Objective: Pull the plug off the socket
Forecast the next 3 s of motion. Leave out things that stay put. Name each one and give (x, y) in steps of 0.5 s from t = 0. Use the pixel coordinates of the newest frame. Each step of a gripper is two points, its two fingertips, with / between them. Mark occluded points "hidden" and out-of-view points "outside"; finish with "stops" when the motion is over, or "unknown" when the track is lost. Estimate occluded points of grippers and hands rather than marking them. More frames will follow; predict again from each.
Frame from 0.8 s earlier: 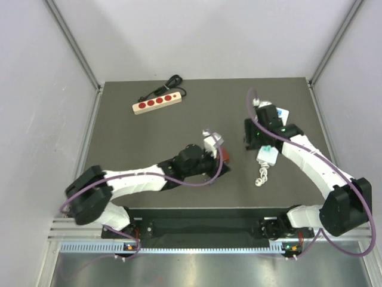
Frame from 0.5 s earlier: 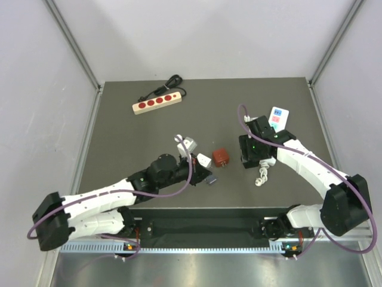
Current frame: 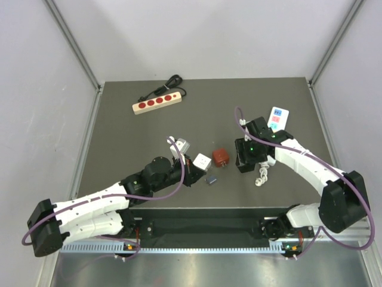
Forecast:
robot's left gripper: (206, 172)/(206, 172) (206, 172)/(206, 172) (205, 172)/(205, 172) (203, 171)/(203, 171) (204, 175)/(204, 175) (204, 176)/(204, 176) (190, 181)/(201, 184)
robot's right gripper: (239, 164)/(251, 162) (239, 157)/(251, 156) (234, 152)/(246, 152) (235, 153)/(247, 154) (230, 153)/(249, 154) (225, 152)/(245, 152) (219, 159)/(237, 158)

